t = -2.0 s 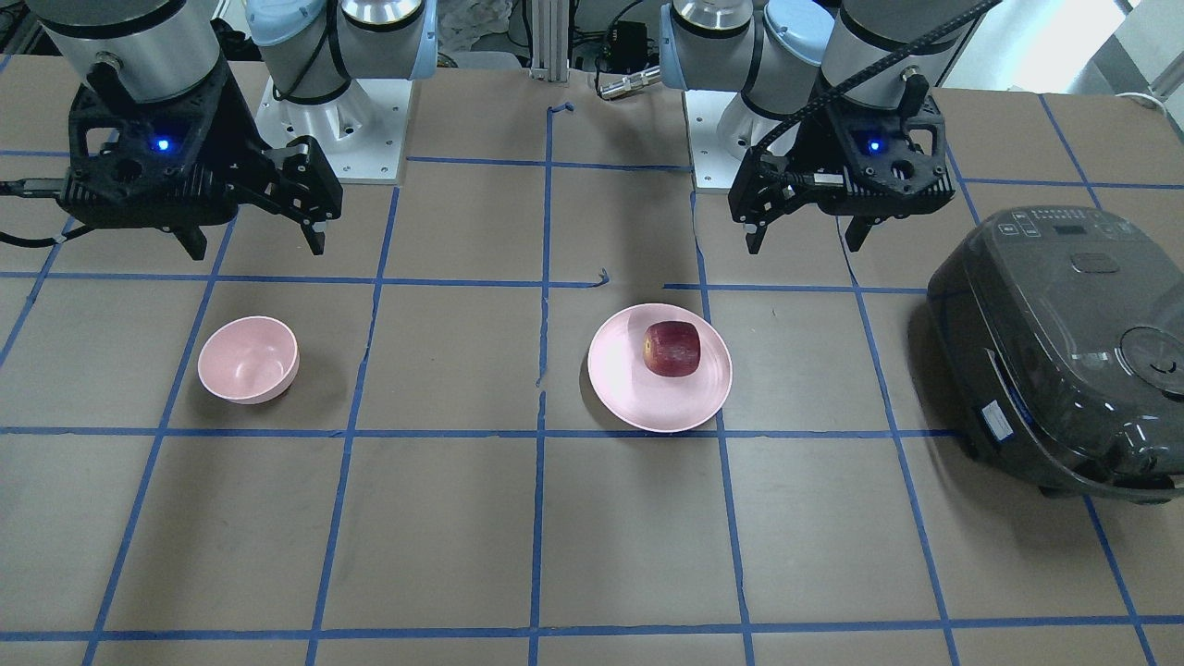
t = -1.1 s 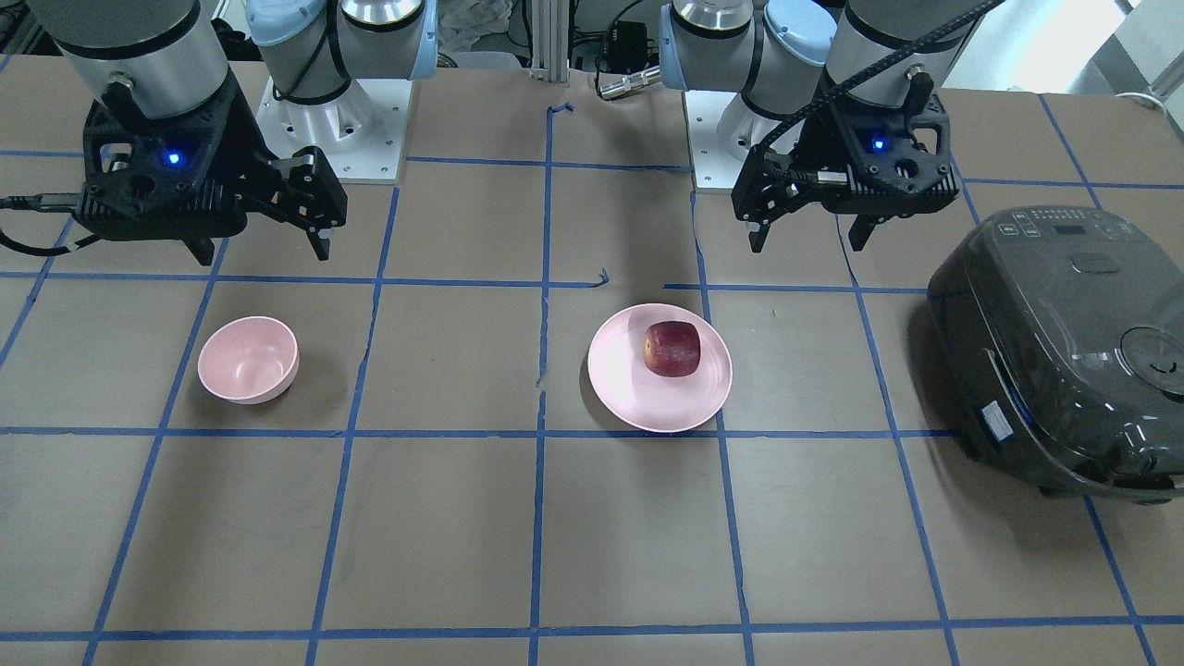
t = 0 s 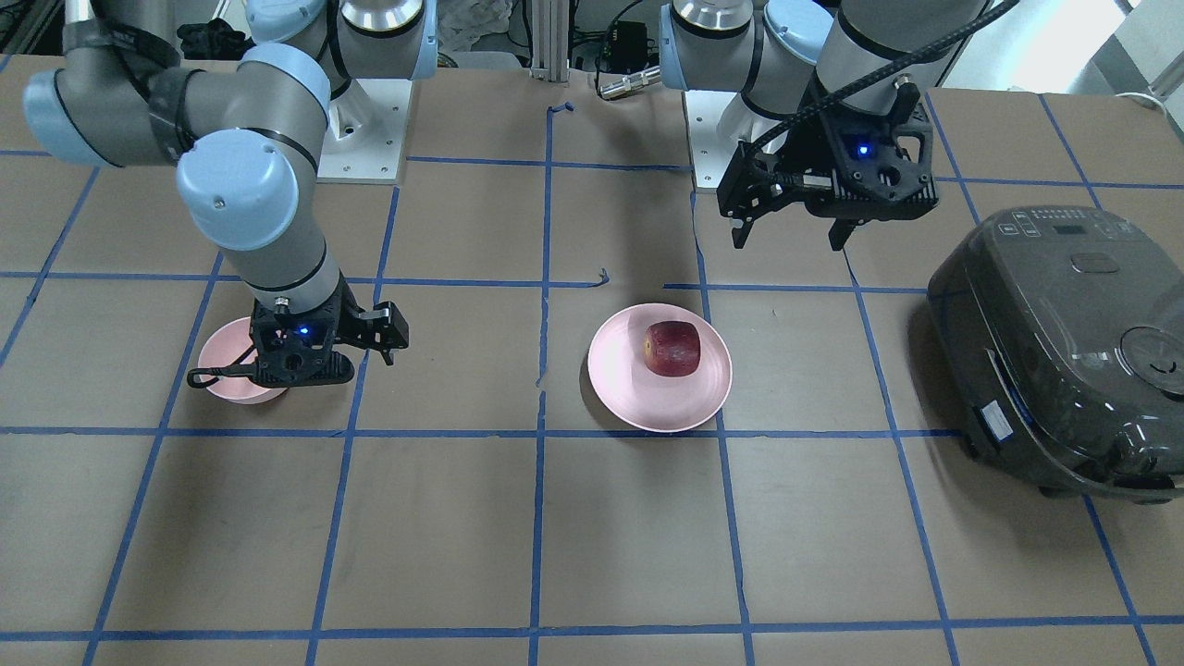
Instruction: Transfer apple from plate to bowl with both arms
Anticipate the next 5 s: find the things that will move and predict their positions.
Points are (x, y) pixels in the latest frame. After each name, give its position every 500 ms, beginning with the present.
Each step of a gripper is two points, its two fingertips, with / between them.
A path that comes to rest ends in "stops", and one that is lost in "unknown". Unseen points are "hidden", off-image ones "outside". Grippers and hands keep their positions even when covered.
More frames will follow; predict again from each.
red apple: (672, 348) (672, 348) (672, 348) (672, 348) hidden hidden hidden hidden (636, 342) (584, 342) (515, 346)
small pink bowl: (248, 359) (248, 359) (248, 359) (256, 360) (293, 366) (331, 372) (367, 372) (402, 369) (437, 367) stops
robot's left gripper: (830, 244)/(742, 243) (772, 310)/(696, 307) (733, 349)/(668, 345) (714, 364)/(652, 361) (707, 362)/(646, 358) (687, 350)/(627, 339) (685, 346)/(627, 328) (680, 350)/(635, 336) (663, 359)/(615, 349) (612, 358)/(562, 354) (541, 361)/(490, 365)
robot's right gripper: (385, 355)/(308, 361) (356, 373)/(282, 377) (248, 369)/(174, 376) (244, 369)/(178, 375) (217, 378)/(209, 379) (261, 380)/(257, 380) (382, 371)/(378, 371) (407, 364)/(402, 364) (418, 369)/(376, 368) (406, 336)/(324, 334) (374, 239)/(273, 235)

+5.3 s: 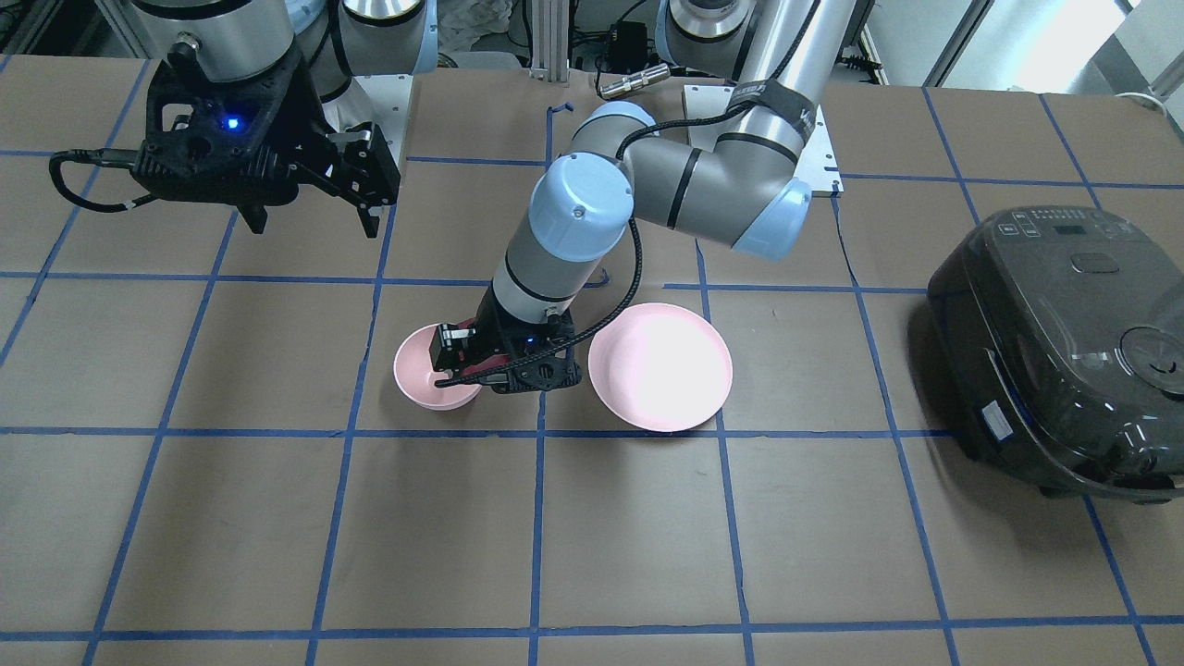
red apple: (468, 352) (445, 363) stops
robot's left gripper: (509, 372)/(457, 377) (486, 379)/(434, 387) (482, 376)/(428, 385) (504, 371)/(434, 377) (617, 368)/(546, 361) (779, 315)/(701, 307) (858, 255)/(772, 252) (875, 243)/(787, 242) stops
robot's right gripper: (369, 228)/(266, 224) (365, 238)/(262, 233) (361, 236)/(257, 230) (361, 241)/(256, 235) (366, 244)/(262, 239) (372, 261)/(270, 257) stops

